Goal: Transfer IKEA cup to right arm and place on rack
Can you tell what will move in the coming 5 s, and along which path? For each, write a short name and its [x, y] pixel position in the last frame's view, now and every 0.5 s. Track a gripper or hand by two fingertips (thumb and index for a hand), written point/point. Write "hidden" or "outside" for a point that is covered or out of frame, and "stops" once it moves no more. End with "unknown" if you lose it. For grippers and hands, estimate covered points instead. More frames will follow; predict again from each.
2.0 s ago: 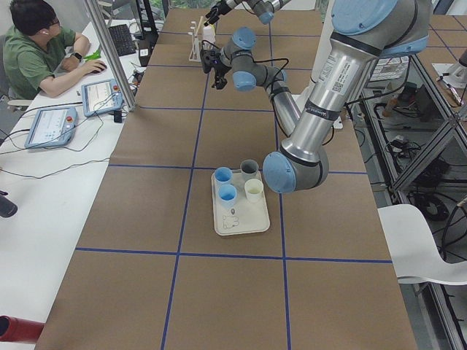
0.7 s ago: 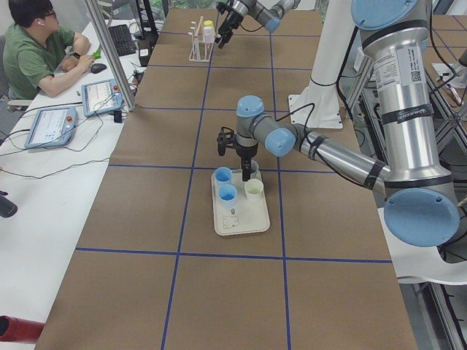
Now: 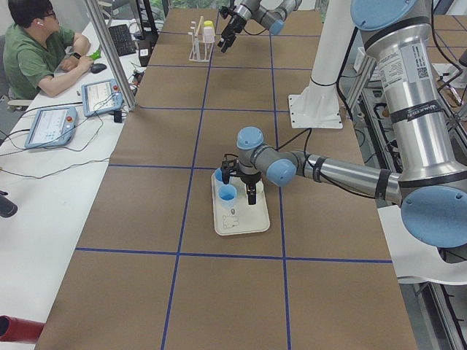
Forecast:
cream cup: [254, 190] [254, 190] [254, 190] [254, 190] [254, 190] [244, 184] [227, 171] [203, 138] [201, 109] [205, 84] [208, 63]
robot's left gripper: [251, 204]/[250, 185] [252, 205]/[251, 187] [254, 204]/[254, 186] [254, 202]/[254, 189] [256, 194]/[256, 194] [248, 194]/[248, 193] [233, 180]/[233, 180] [206, 139]/[206, 138] [198, 111]/[198, 111] [202, 85]/[202, 85] [218, 70]/[217, 70]
robot's right gripper: [220, 48]/[223, 53] [220, 48]/[223, 53] [220, 48]/[223, 53] [220, 49]/[223, 53] [220, 48]/[223, 53] [220, 48]/[223, 53] [220, 48]/[223, 53] [220, 49]/[223, 54] [219, 46]/[223, 54] [220, 39]/[224, 51] [220, 38]/[225, 51]

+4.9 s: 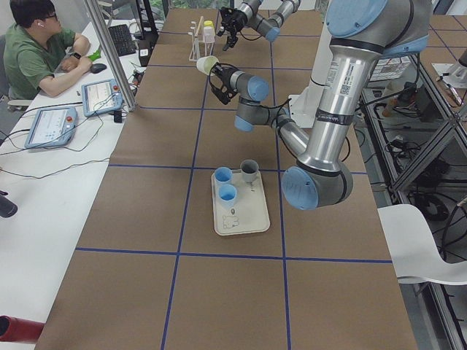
cream cup: [207, 65] [212, 58] [217, 52] [220, 50] [224, 47] [223, 45] [219, 43] [215, 41] [207, 36] [198, 29] [197, 26]
robot's left gripper: [214, 72]/[214, 71] [223, 61]/[223, 61] [223, 56]/[223, 56] [228, 53]/[227, 53] [231, 52]/[231, 52] [232, 51]/[232, 51] [233, 52]/[231, 49] [236, 56]/[229, 45] [234, 58]/[228, 44] [230, 60]/[227, 42] [217, 68]/[214, 48]
robot's right gripper: [220, 38]/[224, 51] [220, 36]/[224, 50] [218, 34]/[223, 49] [218, 36]/[223, 51] [219, 38]/[224, 53] [218, 40]/[224, 54] [218, 45]/[222, 56] [210, 39]/[213, 49] [195, 29]/[198, 37] [187, 28]/[190, 29] [189, 23]/[193, 20]

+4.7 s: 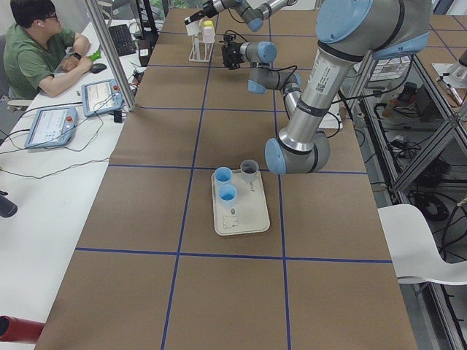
cream cup: [193, 26] [201, 25] [206, 26] [208, 31] [208, 34] [209, 37] [209, 40] stops
robot's left gripper: [224, 62]/[221, 43] [214, 75]/[211, 55] [213, 81]/[209, 62] [213, 83]/[210, 64] [213, 84]/[210, 64] [213, 84]/[210, 64] [211, 84]/[207, 64] [197, 97]/[194, 78] [198, 142]/[198, 123] [209, 188]/[213, 170] [215, 210]/[218, 192]
robot's right gripper: [187, 25]/[190, 24] [192, 21]/[196, 17] [200, 24]/[203, 18] [202, 29]/[205, 22] [202, 32]/[205, 26] [202, 35]/[206, 27] [202, 33]/[205, 24] [205, 29]/[208, 23] [206, 33]/[210, 34] [213, 42]/[218, 48] [218, 48]/[222, 54]

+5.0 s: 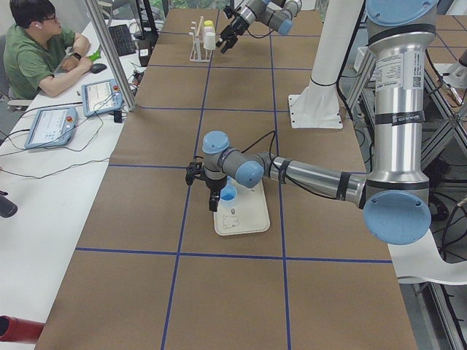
light blue cup: [228, 196] [228, 196] [228, 196] [228, 196] [227, 196] [222, 198] [208, 191] [193, 161] [178, 130] [181, 100] [195, 77]
robot's left gripper: [215, 210]/[219, 192] [217, 213]/[221, 195] [219, 213]/[222, 194] [223, 211]/[226, 193] [225, 207]/[227, 198] [224, 205]/[224, 204] [203, 200]/[203, 199] [175, 169]/[175, 168] [175, 135]/[175, 134] [186, 108]/[186, 108] [200, 85]/[199, 84]
robot's right gripper: [218, 48]/[222, 54] [218, 49]/[223, 54] [218, 49]/[223, 54] [218, 49]/[223, 54] [218, 49]/[223, 54] [218, 50]/[222, 55] [218, 50]/[222, 55] [218, 49]/[222, 55] [218, 46]/[222, 55] [218, 42]/[222, 53] [218, 38]/[223, 51]

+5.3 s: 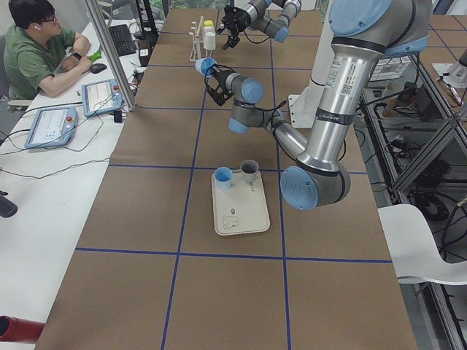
light blue cup: [206, 66] [211, 60] [217, 54] [222, 49] [224, 49] [224, 49] [225, 49] [223, 47] [208, 40] [193, 32] [188, 19]
hand on the right: [85, 58]/[91, 60] [85, 58]/[91, 60] [85, 58]/[91, 60] [85, 58]/[91, 60] [85, 58]/[91, 60] [85, 58]/[91, 60] [85, 58]/[91, 60] [82, 58]/[88, 61] [61, 65]/[68, 68] [40, 73]/[48, 76] [26, 86]/[31, 92]
robot's left gripper: [212, 74]/[211, 73] [228, 58]/[227, 58] [228, 57]/[227, 57] [228, 54]/[228, 53] [230, 54]/[230, 54] [232, 54]/[232, 54] [233, 54]/[232, 54] [237, 58]/[229, 50] [233, 65]/[227, 52] [208, 85]/[202, 68] [187, 97]/[179, 77]
robot's right gripper: [219, 35]/[223, 50] [219, 35]/[223, 51] [219, 36]/[223, 52] [219, 38]/[223, 54] [220, 40]/[224, 55] [219, 40]/[224, 55] [219, 44]/[222, 55] [216, 42]/[219, 53] [200, 34]/[203, 43] [187, 27]/[190, 29] [179, 12]/[184, 9]

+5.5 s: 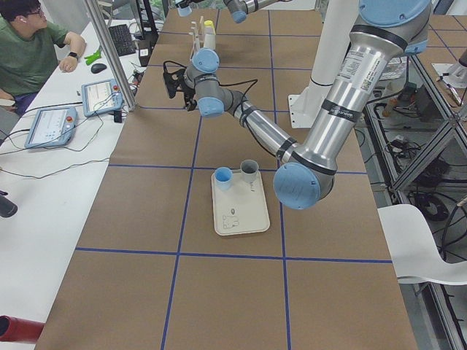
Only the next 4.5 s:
light blue cup: [184, 8] [184, 11] [186, 13] [188, 16] [190, 18] [193, 21] [193, 23] [193, 25] stops
hand on the left: [60, 66]/[63, 71] [59, 66]/[62, 71] [59, 66]/[62, 71] [59, 66]/[61, 71] [58, 66]/[61, 71] [57, 66]/[60, 70] [54, 60]/[56, 66] [51, 53]/[51, 63] [49, 50]/[50, 61] [52, 52]/[53, 63]
hand on the right: [12, 98]/[15, 107] [9, 97]/[11, 105] [8, 94]/[8, 102] [7, 91]/[6, 99] outside outside outside outside [93, 62]/[102, 64] [96, 62]/[104, 64]
robot's left gripper: [185, 107]/[179, 87] [185, 109]/[179, 89] [186, 111]/[180, 91] [186, 112]/[180, 92] [187, 111]/[181, 92] [187, 111]/[181, 91] [187, 111]/[181, 91] [188, 113]/[182, 93] [186, 143]/[183, 122] [202, 183]/[202, 163]
robot's right gripper: [178, 7]/[182, 1] [178, 12]/[182, 5] [180, 13]/[183, 6] [183, 17]/[185, 10] [186, 19]/[189, 13] [188, 22]/[191, 16] [189, 24]/[192, 15] [185, 13]/[187, 6] [187, 4]/[190, 4] [190, 8]/[195, 13]

